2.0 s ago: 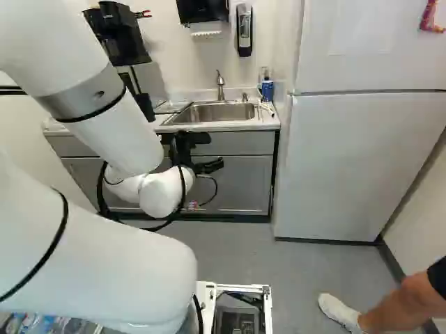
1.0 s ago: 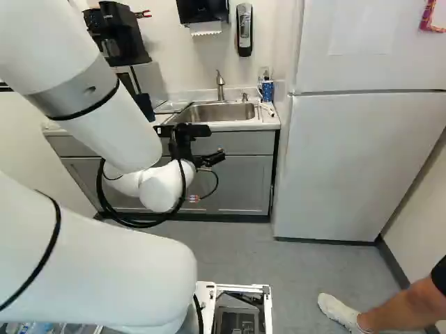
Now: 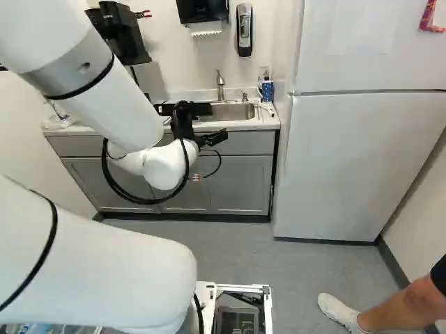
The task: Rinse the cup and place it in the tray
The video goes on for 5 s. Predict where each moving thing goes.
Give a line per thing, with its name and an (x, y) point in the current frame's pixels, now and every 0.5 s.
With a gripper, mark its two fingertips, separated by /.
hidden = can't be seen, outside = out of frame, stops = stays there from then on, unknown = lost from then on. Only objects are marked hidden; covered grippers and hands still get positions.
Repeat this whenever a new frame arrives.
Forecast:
black two-finger gripper: (181, 133)/(225, 131) (181, 122)/(225, 120) (181, 113)/(225, 111) (181, 104)/(225, 102) (181, 98)/(225, 95) (181, 92)/(225, 89) (181, 85)/(225, 83) (181, 79)/(224, 76) (181, 73)/(224, 69) (181, 68)/(224, 64) (181, 66)/(224, 63)

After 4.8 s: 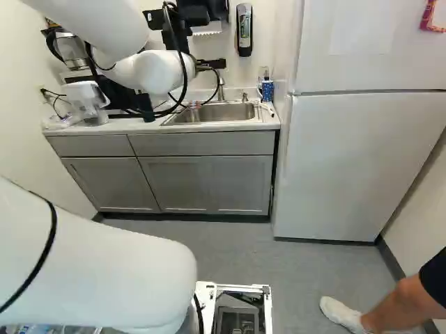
dark navy tumbler cup: (145, 108) (145, 108) (143, 109) (141, 110) (131, 113) (125, 116) (130, 117) (136, 118) (140, 119) (138, 121) (134, 121)
metal faucet handle: (220, 77) (220, 77) (219, 77) (218, 77) (213, 78) (212, 79) (221, 79) (232, 79) (240, 80) stops

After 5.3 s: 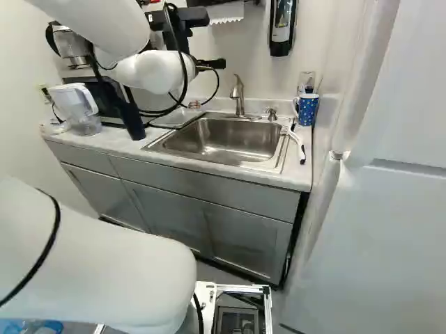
black two-finger gripper: (182, 66)/(224, 63) (185, 69)/(226, 66) (188, 72)/(228, 69) (194, 75)/(231, 72) (198, 77)/(234, 74) (201, 78)/(237, 75) (205, 79)/(239, 76) (207, 77)/(241, 74) (208, 75)/(242, 72) (208, 75)/(243, 72) (208, 79)/(244, 76)

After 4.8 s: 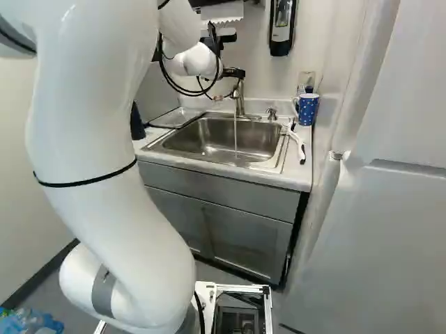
black two-finger gripper: (208, 76)/(244, 73) (208, 83)/(245, 79) (210, 91)/(245, 88) (210, 105)/(245, 103) (208, 120)/(245, 119) (202, 128)/(243, 130) (194, 129)/(235, 130) (183, 129)/(223, 129) (172, 130)/(212, 129) (160, 131)/(199, 129) (149, 132)/(187, 128)

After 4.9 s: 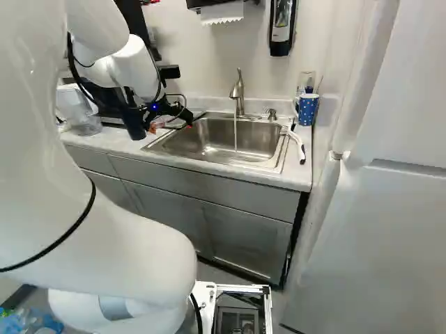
black two-finger gripper: (151, 131)/(190, 128) (140, 132)/(178, 128) (129, 134)/(167, 129) (119, 136)/(156, 129) (115, 137)/(151, 129) (116, 133)/(150, 125) (116, 129)/(151, 121) (117, 126)/(151, 118) (117, 123)/(151, 116) (118, 121)/(151, 114) (120, 121)/(150, 114)

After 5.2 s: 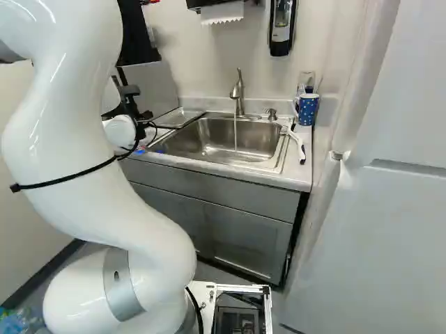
dark navy tumbler cup: (133, 122) (136, 119) (142, 113) (150, 107) (161, 101) (172, 101) (184, 103) (195, 105) (205, 111) (214, 118) (222, 123)
black two-finger gripper: (121, 121)/(149, 115) (124, 117)/(147, 112) (131, 110)/(151, 106) (139, 102)/(159, 98) (149, 96)/(170, 92) (160, 94)/(181, 92) (172, 96)/(193, 94) (183, 98)/(205, 96) (193, 105)/(215, 103) (203, 112)/(225, 111) (211, 119)/(233, 118)

